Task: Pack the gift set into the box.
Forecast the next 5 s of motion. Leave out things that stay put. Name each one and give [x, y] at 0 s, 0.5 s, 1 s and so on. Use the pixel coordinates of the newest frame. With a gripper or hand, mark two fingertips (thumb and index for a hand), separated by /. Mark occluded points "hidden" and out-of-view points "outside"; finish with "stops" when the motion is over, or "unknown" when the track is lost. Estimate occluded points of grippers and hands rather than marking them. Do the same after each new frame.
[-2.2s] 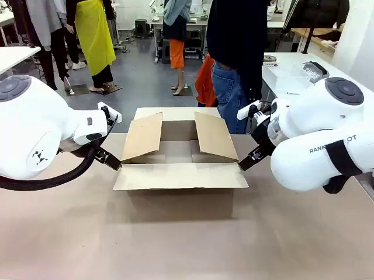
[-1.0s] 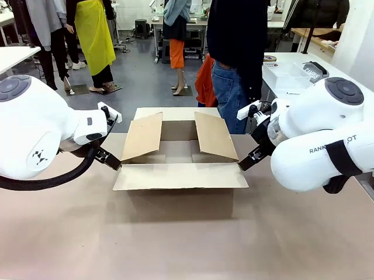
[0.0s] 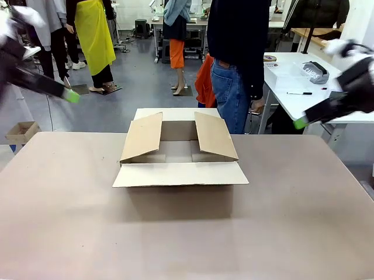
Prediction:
grey zippered pouch: [316, 72] [316, 72] [316, 72] [316, 72] [313, 68] [298, 55] hidden hidden hidden hidden hidden
hand on the left: [251, 111]/[255, 113] [251, 112]/[255, 114] [247, 113]/[252, 115] [242, 113]/[248, 116] [240, 114]/[245, 117] [246, 115]/[250, 118] [247, 113]/[251, 116] outside outside [241, 114]/[246, 116] [242, 114]/[247, 117]
hand on the right: outside outside outside [315, 67]/[327, 64] [316, 65]/[323, 60] [297, 51]/[306, 46] [281, 64]/[287, 62] [276, 68]/[283, 66] [287, 65]/[294, 64] [302, 60]/[311, 60] [302, 60]/[311, 60]
robot's left gripper: [73, 98]/[51, 90] outside outside outside [68, 138]/[58, 146] [97, 137]/[81, 144] [115, 128]/[96, 135] [160, 115]/[135, 118] [175, 124]/[148, 123] [164, 131]/[137, 128] [162, 136]/[136, 131]
robot's right gripper: [320, 122]/[298, 124] outside outside outside [286, 119]/[268, 110] [242, 143]/[221, 142] [242, 137]/[220, 139] [237, 136]/[214, 141] stops

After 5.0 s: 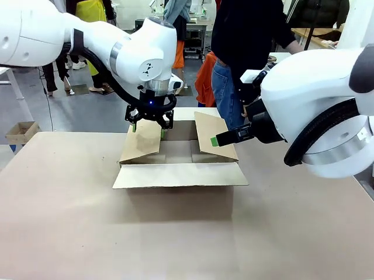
white digital clock: hidden hidden hidden hidden hidden hidden [320, 58] [297, 64] hidden hidden hidden
hand on the right: [302, 60]/[311, 60] [287, 63]/[295, 62] [292, 62]/[300, 61] [297, 61]/[306, 60] [303, 60]/[313, 60] [309, 57]/[320, 57] [314, 54]/[328, 52] [293, 59]/[304, 57] outside outside outside
robot's left gripper: [162, 136]/[136, 131] [157, 124]/[131, 119] [137, 114]/[109, 113] [107, 117]/[79, 124] [100, 121]/[75, 130] stops
robot's right gripper: [237, 136]/[213, 142] [237, 136]/[213, 142] [237, 136]/[213, 142] [237, 136]/[213, 142] [237, 136]/[214, 142] [236, 138]/[213, 145] [236, 138]/[213, 145] [236, 139]/[212, 148] [233, 121]/[208, 126] [215, 125]/[189, 132] [218, 128]/[195, 138]

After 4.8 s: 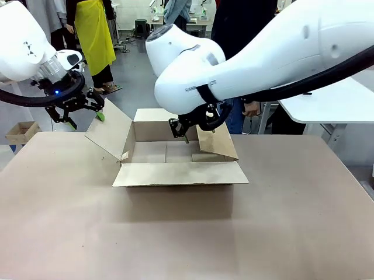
translucent plastic basket: hidden hidden hidden hidden hidden hidden hidden hidden [252, 91] [249, 88] [221, 82]
grey zippered pouch: hidden hidden hidden hidden hidden hidden hidden hidden [251, 87] [248, 84] [219, 77]
hand on the left: [243, 113]/[248, 116] [236, 115]/[241, 118] [243, 115]/[248, 118] outside outside outside outside outside [233, 85]/[237, 94] [227, 79]/[231, 89] [191, 66]/[186, 80]
hand on the right: outside [299, 94]/[306, 96] outside outside outside outside outside outside [259, 75]/[264, 80] [259, 71]/[264, 79] [249, 70]/[254, 77]
robot's right gripper: [213, 132]/[189, 141] [228, 122]/[205, 132] [242, 111]/[217, 120] [272, 116]/[243, 119] [277, 134]/[249, 130] [278, 130]/[250, 127] stops

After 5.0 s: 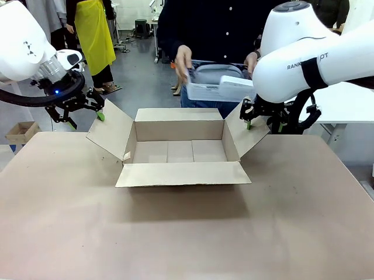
translucent plastic basket: [221, 82] [187, 83] [179, 130] [180, 144] [180, 149] stops
grey zippered pouch: [219, 77] [188, 75] [179, 121] [178, 138] [178, 144] stops
white digital clock: [237, 88] [205, 89] [198, 141] [199, 155] [199, 160] stops
white marker with black cap: hidden hidden [159, 136] [160, 154] [160, 162] stops
hand on the left: [191, 66]/[186, 80] [150, 64]/[144, 70] [146, 112]/[131, 121] [158, 114]/[142, 121] [164, 111]/[153, 116] [157, 111]/[151, 116] [145, 117]/[139, 122] [132, 123]/[128, 127] [137, 117]/[132, 125] [147, 120]/[145, 131] [135, 135]/[139, 149]
hand on the right: [249, 70]/[254, 77] [227, 68]/[232, 80] [219, 113]/[226, 127] [212, 110]/[224, 126] [218, 113]/[227, 122] [226, 116]/[231, 121] [230, 117]/[235, 122] [234, 119]/[239, 124] [224, 110]/[228, 119] [219, 110]/[217, 120] [219, 117]/[220, 126]
robot's left gripper: [102, 119]/[76, 128] [102, 119]/[76, 128] [102, 119]/[76, 128] [102, 119]/[76, 128] [102, 119]/[76, 128] [74, 90]/[57, 110] outside outside stops
robot's right gripper: [278, 130]/[250, 127] [278, 130]/[250, 127] [278, 130]/[250, 127] [278, 130]/[250, 127] [278, 130]/[250, 127] [292, 110]/[264, 101] [333, 129]/[329, 101] [334, 136]/[332, 108] [336, 133]/[334, 104] stops

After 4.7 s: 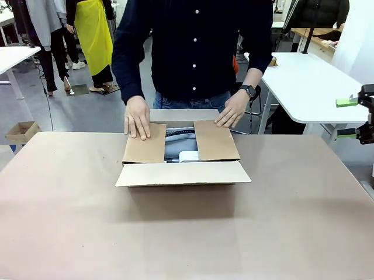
brown cardboard box: [182, 150] [182, 152] [182, 153] [183, 157] [185, 169] [179, 169] [175, 169] stops
hand on the left: [149, 125]/[149, 137] [126, 142]/[132, 157] [114, 156]/[122, 172] [144, 148]/[137, 165] [151, 130]/[137, 145] [154, 129]/[140, 142] stops
hand on the right: [221, 114]/[215, 123] [218, 119]/[223, 128] [211, 122]/[225, 130] [198, 126]/[206, 128] [207, 141]/[219, 148] [209, 142]/[219, 154] [210, 141]/[219, 156] [209, 137]/[218, 154] stops
robot's left gripper: outside outside outside outside outside outside [22, 108]/[39, 124] [98, 159]/[111, 146] [101, 165]/[115, 151] [113, 158]/[124, 137] [140, 161]/[147, 137]
robot's right gripper: [336, 133]/[334, 105] [336, 133]/[334, 105] [336, 133]/[334, 105] [336, 133]/[334, 105] [336, 133]/[334, 105] [336, 133]/[334, 105] [274, 129]/[264, 114] [230, 109]/[223, 117] [231, 117]/[231, 129] [196, 139]/[203, 159] [186, 142]/[188, 159]

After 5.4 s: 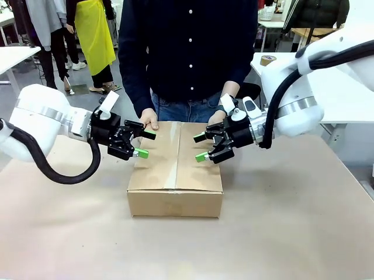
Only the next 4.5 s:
brown tape roll: [269, 61] [269, 61] [269, 61] [269, 61] [269, 61] [269, 61] [269, 61] [260, 60] [221, 65] [192, 78]
hand on the left: [156, 129]/[141, 140] [156, 129]/[141, 140] [159, 127]/[145, 136] [161, 125]/[149, 132] [164, 123]/[153, 128] outside [209, 115]/[204, 119] [217, 89]/[214, 94] [218, 63]/[218, 70] [177, 66]/[179, 68]
hand on the right: [209, 137]/[218, 153] [209, 137]/[218, 153] [208, 133]/[217, 147] [208, 129]/[216, 140] [207, 125]/[215, 134] [235, 101]/[240, 103] [253, 58]/[264, 53] [255, 59]/[267, 58] [223, 61]/[229, 63] [192, 64]/[199, 76]
robot's left gripper: [149, 156]/[156, 137] [154, 163]/[160, 145] stops
robot's right gripper: [195, 141]/[196, 158] [200, 145]/[201, 162] stops

